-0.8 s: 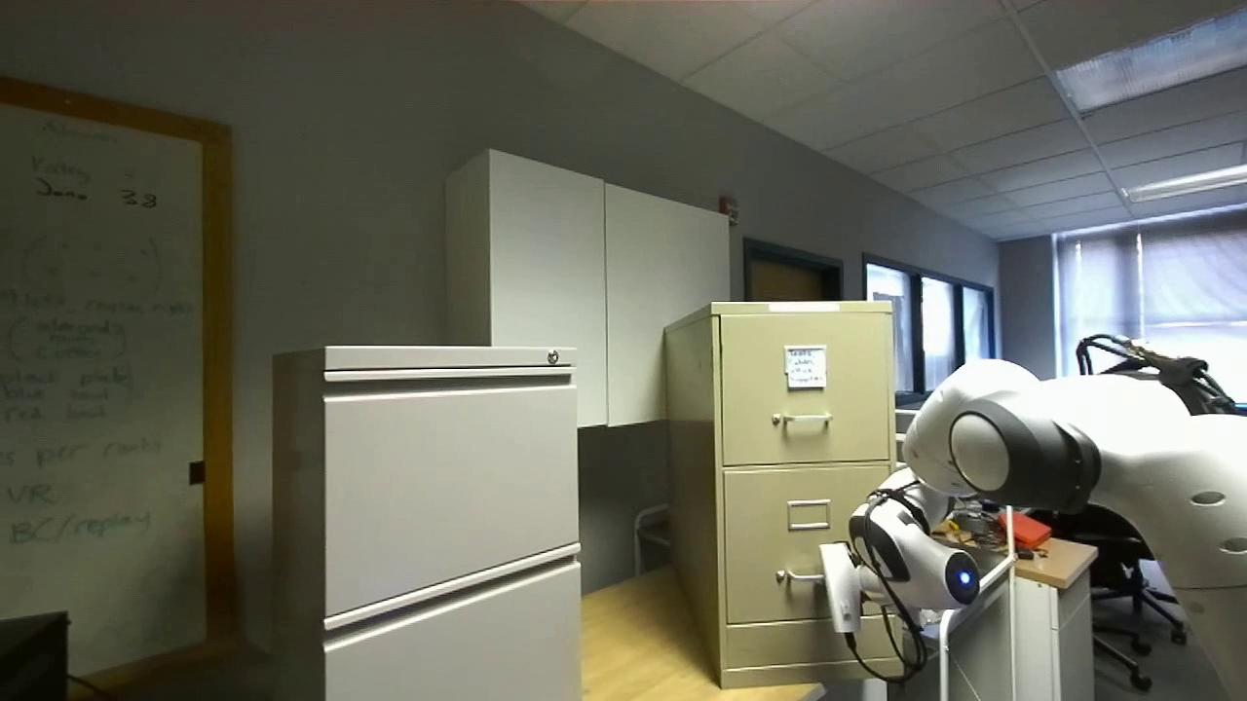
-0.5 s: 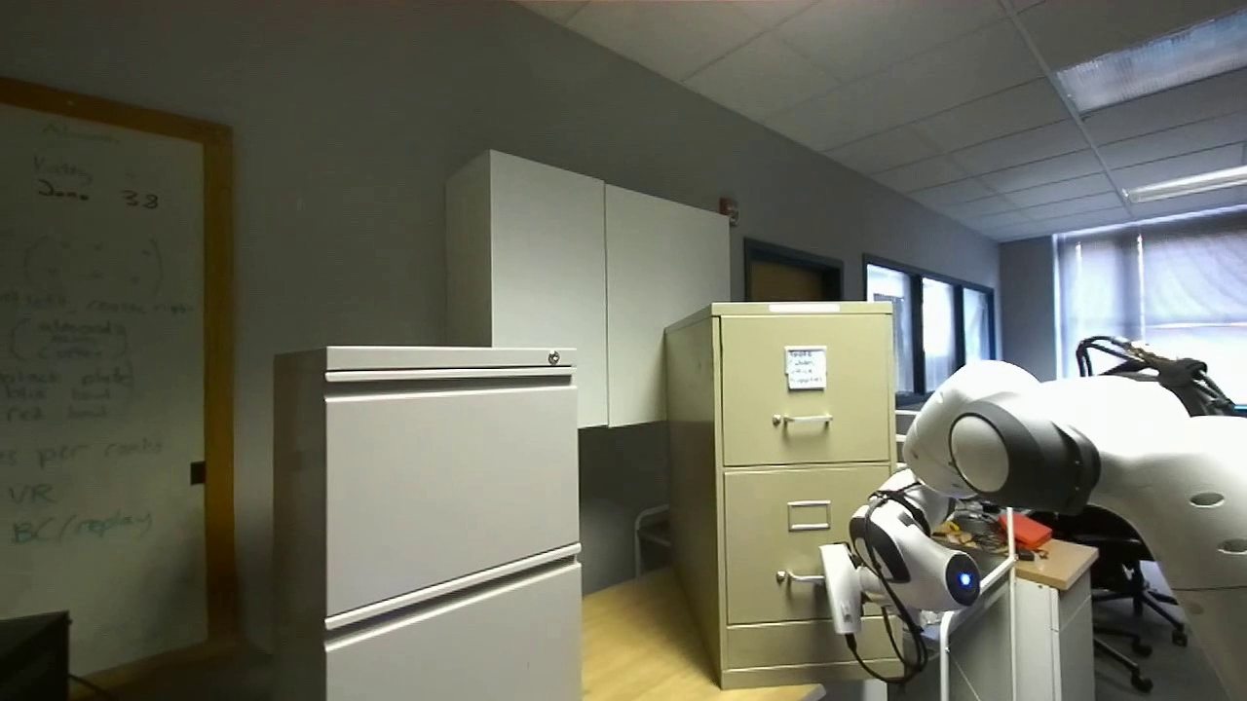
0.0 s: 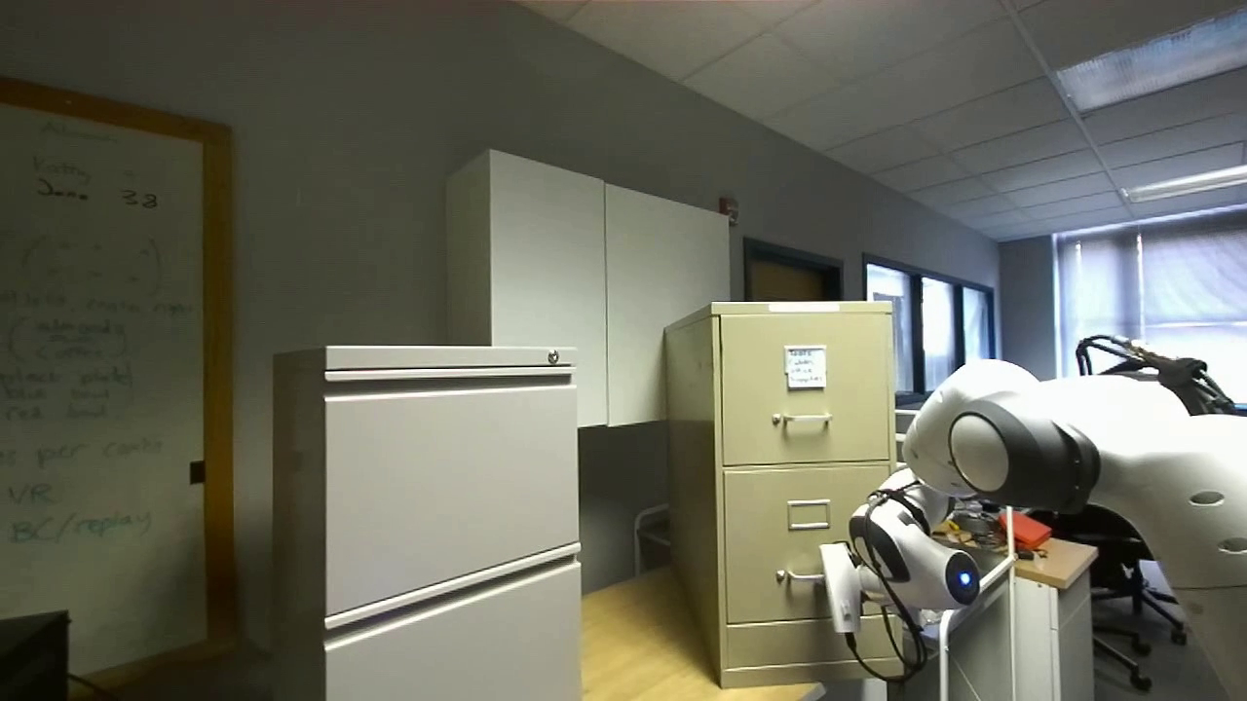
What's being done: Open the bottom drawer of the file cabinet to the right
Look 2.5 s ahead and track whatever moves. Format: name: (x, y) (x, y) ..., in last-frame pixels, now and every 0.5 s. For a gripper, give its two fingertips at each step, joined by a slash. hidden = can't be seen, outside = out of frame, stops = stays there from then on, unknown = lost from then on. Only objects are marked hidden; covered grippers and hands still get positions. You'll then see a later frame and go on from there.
olive metal file drawer: (803, 543) (813, 555) (824, 566) (845, 582) (874, 601) (902, 619)
gripper: (819, 580)/(818, 576) (819, 585)/(818, 581) (830, 603)/(829, 598) (846, 641)/(845, 636) outside outside

